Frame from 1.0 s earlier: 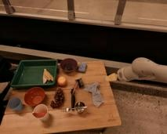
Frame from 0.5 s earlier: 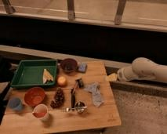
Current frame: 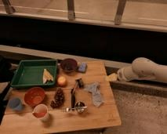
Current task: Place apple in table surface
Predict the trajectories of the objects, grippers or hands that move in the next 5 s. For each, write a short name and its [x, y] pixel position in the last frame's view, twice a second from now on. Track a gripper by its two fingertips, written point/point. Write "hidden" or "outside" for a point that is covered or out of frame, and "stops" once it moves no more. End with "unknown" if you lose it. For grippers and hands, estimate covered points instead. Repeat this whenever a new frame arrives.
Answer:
robot's right gripper: [107, 79]/[121, 76] [107, 79]/[121, 76] [107, 79]/[121, 76] [105, 79]/[119, 75] [85, 79]/[98, 72] [71, 79]/[83, 70] [68, 79]/[80, 70] [65, 80]/[76, 71] [63, 81]/[73, 73] [60, 82]/[69, 73] [56, 85]/[64, 76]

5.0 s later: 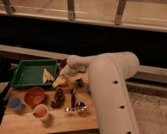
red-yellow apple: [62, 81] [62, 82] [63, 81] [67, 73] [68, 71] [66, 74] [64, 79] [63, 82] [63, 82] [65, 82] [64, 82]
robot's right gripper: [56, 85]/[64, 76] [57, 86]/[64, 78] [62, 79]/[63, 78] [66, 73]/[67, 72] [68, 69]/[69, 68] [66, 75]/[67, 74] [63, 79]/[64, 78] [60, 83]/[66, 78] [59, 84]/[67, 76] [59, 83]/[67, 76] [62, 76]/[72, 68]

